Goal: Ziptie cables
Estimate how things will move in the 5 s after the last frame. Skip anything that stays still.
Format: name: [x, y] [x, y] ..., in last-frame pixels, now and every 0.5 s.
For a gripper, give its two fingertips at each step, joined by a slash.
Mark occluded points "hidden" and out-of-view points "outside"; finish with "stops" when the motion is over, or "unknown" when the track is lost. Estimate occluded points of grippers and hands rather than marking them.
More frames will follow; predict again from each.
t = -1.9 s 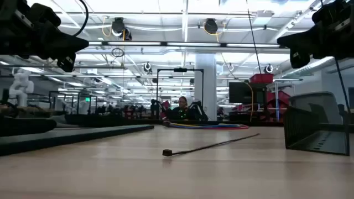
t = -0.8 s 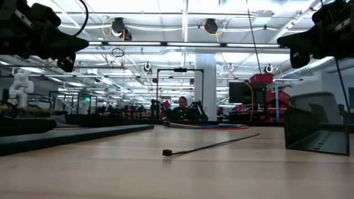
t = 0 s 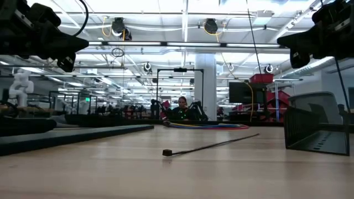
robot's left gripper: [88, 47]/[88, 47] [88, 47]/[88, 47] [88, 47]/[88, 47] [88, 47]/[88, 47] [88, 47]/[88, 47] [88, 47]/[88, 47] [88, 47]/[88, 47] [88, 47]/[88, 47] [88, 47]/[88, 47] [92, 37]/[92, 37] outside
robot's right gripper: [275, 43]/[275, 43] [275, 43]/[275, 43] [275, 43]/[275, 43] [275, 43]/[275, 43] [275, 43]/[275, 43] [275, 43]/[275, 43] [275, 30]/[275, 30] outside outside outside outside

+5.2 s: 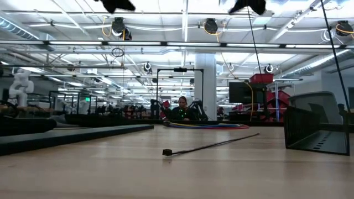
black zip tie: [213, 145] [213, 145] [213, 145] [213, 145] [213, 145] [213, 145] [213, 145] [213, 145] [206, 143] [193, 139] [210, 134]
robot's left gripper: [134, 11]/[134, 11] [125, 38]/[125, 38] [104, 69]/[104, 69] [111, 81]/[112, 79] [120, 72]/[121, 69] [120, 71]/[122, 69] [120, 71]/[122, 69] [123, 80]/[124, 77] [129, 83]/[131, 80] [131, 81]/[133, 78] [135, 71]/[137, 68]
robot's right gripper: [230, 18]/[230, 18] [262, 60]/[262, 60] [241, 63]/[242, 69] [272, 108]/[273, 111] [278, 114]/[272, 116] [271, 130]/[257, 126] [250, 122]/[240, 120] [261, 139]/[249, 137] [255, 143]/[249, 142] [248, 147]/[248, 147] [248, 118]/[247, 118]

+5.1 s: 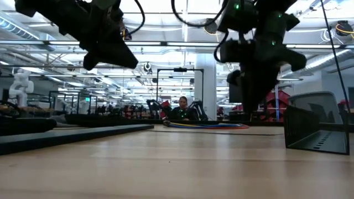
black zip tie: [215, 133] [215, 133] [215, 133] [215, 133] [215, 133] [221, 111] [227, 84] [213, 61] [180, 43] [180, 40] [180, 39]
robot's left gripper: [136, 65]/[138, 62] [128, 69]/[129, 67] [126, 71]/[127, 68] [126, 71]/[127, 68] [127, 67]/[128, 65] [127, 50]/[128, 48] [125, 44]/[126, 42] [134, 27]/[136, 25] [121, 18]/[122, 14] [126, 22]/[125, 13] [127, 55]/[132, 48]
robot's right gripper: [245, 112]/[245, 112] [207, 98]/[207, 100] [161, 121]/[164, 121] [165, 135]/[169, 134] [169, 152]/[169, 152] [176, 120]/[176, 120] [179, 73]/[179, 73] [180, 36]/[180, 36] [179, 15]/[179, 15] [182, 16]/[182, 16] outside

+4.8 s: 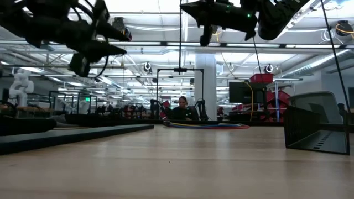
black zip tie: [180, 39] [179, 39] [160, 40] [156, 43] [154, 36] [147, 32] [146, 33] [146, 34] [146, 34] [163, 25] [168, 25]
robot's left gripper: [127, 52]/[131, 42] [143, 54]/[146, 47] [149, 44]/[151, 39] [137, 60]/[141, 54] [145, 47]/[146, 43] [147, 34]/[147, 30] [146, 40]/[147, 34] [143, 41]/[145, 32] [139, 52]/[141, 42] [136, 44]/[133, 38] [133, 38]/[127, 45]
robot's right gripper: [180, 5]/[180, 5] outside outside outside outside outside outside outside outside outside outside

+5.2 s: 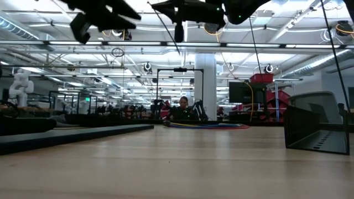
black zip tie: [166, 27] [165, 29] [160, 21] [159, 20] [158, 19] [157, 19] [155, 15] [150, 8] [146, 16] [138, 29] [129, 53]
robot's left gripper: [142, 17]/[138, 25] [149, 24]/[144, 34] [155, 21]/[150, 31] [155, 19]/[150, 29] [154, 16]/[149, 26] [153, 21]/[150, 26] [152, 20]/[152, 21] outside outside outside [144, 29]/[144, 29]
robot's right gripper: [151, 7]/[151, 7] [149, 21]/[149, 21] [144, 25]/[144, 25] [144, 24]/[144, 24] [145, 25]/[145, 25] [145, 24]/[145, 24] [143, 19]/[143, 19] [143, 18]/[143, 18] [145, 26]/[145, 26] [149, 36]/[149, 36] [166, 40]/[166, 43]

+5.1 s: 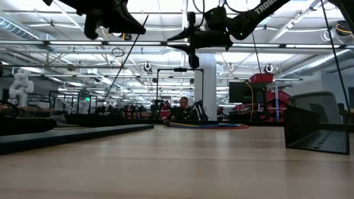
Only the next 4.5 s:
black zip tie: [127, 57] [135, 45] [143, 29] [147, 24] [147, 23] [147, 22] [147, 21] [147, 19] [147, 17] [147, 15]
robot's left gripper: [145, 32]/[145, 32] [152, 20]/[152, 20] [154, 0]/[154, 0] outside outside outside outside outside outside outside
robot's right gripper: [166, 40]/[166, 46] [158, 58]/[163, 71] [156, 48]/[157, 61] [144, 43]/[142, 56] [140, 39]/[138, 52] [139, 40]/[138, 47] [139, 41]/[138, 46] [139, 43]/[138, 44] [138, 43]/[138, 43] [136, 41]/[136, 41]

